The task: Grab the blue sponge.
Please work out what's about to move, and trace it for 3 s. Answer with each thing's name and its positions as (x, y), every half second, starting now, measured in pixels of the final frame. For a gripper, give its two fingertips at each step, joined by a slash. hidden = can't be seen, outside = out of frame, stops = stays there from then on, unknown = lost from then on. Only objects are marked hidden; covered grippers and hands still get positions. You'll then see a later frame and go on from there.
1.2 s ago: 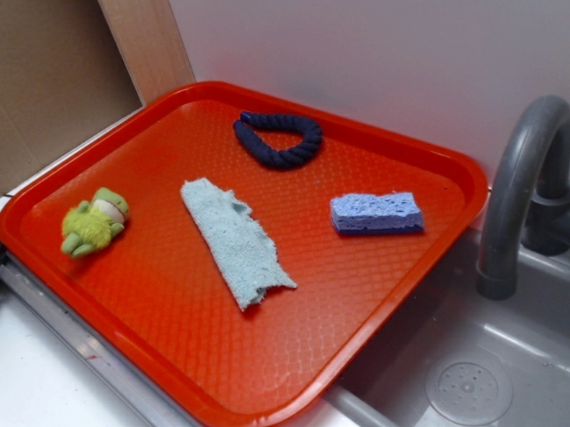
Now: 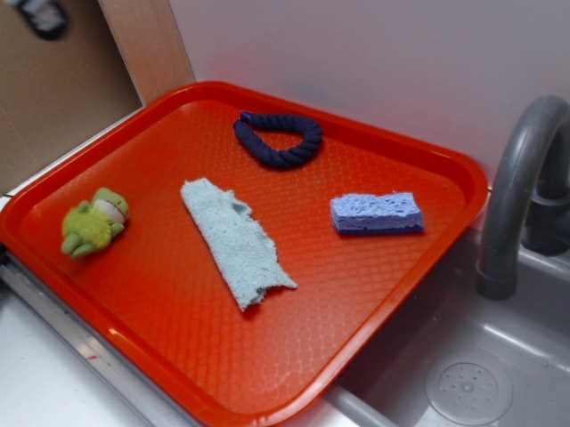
blue sponge: (377, 213) (377, 213) (377, 213) (377, 213) (381, 208) (297, 145) (212, 81)
robot's right gripper: (42, 9)/(63, 32) (201, 42)/(215, 77) (304, 106)/(313, 151) (365, 185)/(367, 231) (376, 205)/(381, 249) (356, 208)/(364, 243) (235, 100)/(255, 123)

